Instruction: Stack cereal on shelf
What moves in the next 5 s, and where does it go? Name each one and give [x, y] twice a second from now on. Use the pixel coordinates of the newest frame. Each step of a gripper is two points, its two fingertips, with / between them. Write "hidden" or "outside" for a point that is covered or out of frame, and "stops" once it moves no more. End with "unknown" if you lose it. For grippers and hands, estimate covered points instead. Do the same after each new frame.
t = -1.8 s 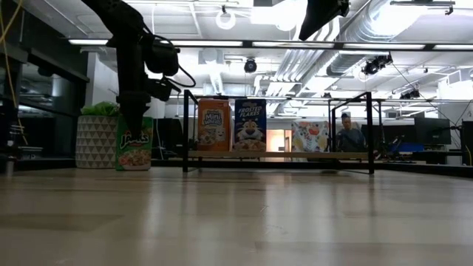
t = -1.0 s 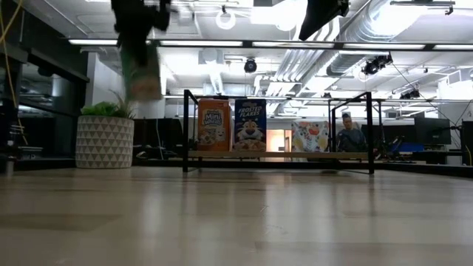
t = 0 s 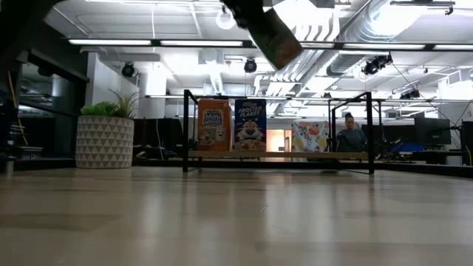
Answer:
green Apple Jacks cereal box: [274, 38] [286, 89] [286, 104] [283, 109] [289, 122] [290, 123] [289, 127] stops
robot's left gripper: [271, 37]/[272, 35] [282, 90]/[282, 91] [286, 99]/[288, 100] [281, 105]/[282, 106] [287, 117]/[288, 118] [289, 118]/[289, 121] [292, 112]/[294, 117] [295, 95]/[298, 99] [253, 65]/[257, 67] [228, 42]/[230, 33] [178, 18]/[175, 5]
robot's right gripper: outside outside outside outside outside outside outside outside outside outside [243, 5]/[243, 5]

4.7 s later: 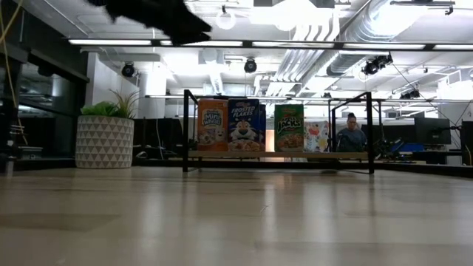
robot's left gripper: [213, 39]/[214, 30] [163, 9]/outside [160, 4]/outside [160, 6]/outside [160, 5]/outside [160, 6]/outside [161, 11]/outside stops
robot's right gripper: outside [234, 19]/[234, 19] [222, 79]/[222, 79] [226, 91]/[226, 91] [224, 101]/[224, 101] [228, 104]/[228, 104] [231, 66]/[231, 66] [312, 42]/[312, 42] [406, 14]/[411, 18] outside outside

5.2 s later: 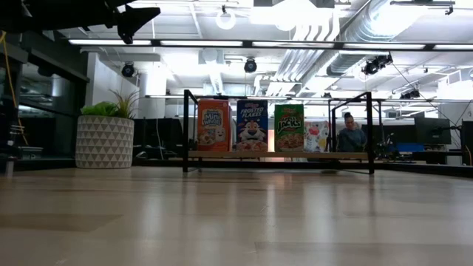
green Apple Jacks cereal box: hidden hidden hidden hidden hidden hidden [310, 55] [305, 97] [295, 122] [291, 123] [290, 123]
robot's right gripper: outside outside outside outside outside outside [311, 39]/[316, 45] [298, 87]/[298, 86] [291, 111]/[292, 111] [288, 112]/[288, 111] [286, 112]/[286, 111]

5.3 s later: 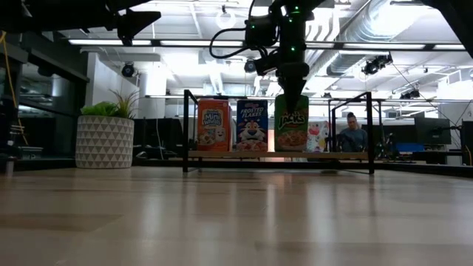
robot's right gripper: [289, 112]/[289, 111] [287, 112]/[287, 111] [290, 112]/[290, 110] [282, 101]/[283, 99] [290, 106]/[290, 105] stops

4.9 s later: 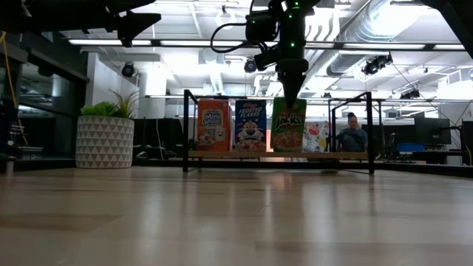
robot's left gripper: [162, 17]/[156, 0] [162, 17]/[156, 0] [159, 18]/[152, 3] [145, 38]/[137, 26] [119, 41]/[119, 41] [113, 34]/[113, 34] [113, 38]/[113, 38] [113, 38]/[113, 38] [113, 41]/[113, 41] [104, 30]/[104, 30] [104, 48]/[104, 48]
robot's right gripper: [288, 107]/[288, 105] [292, 104]/[290, 101] [292, 65]/[292, 72] [312, 41]/[312, 51] [327, 30]/[327, 44] [333, 25]/[328, 40] [346, 25]/[339, 44] [368, 52]/[357, 69] [367, 72]/[358, 86] [368, 68]/[359, 82] [371, 58]/[361, 73]

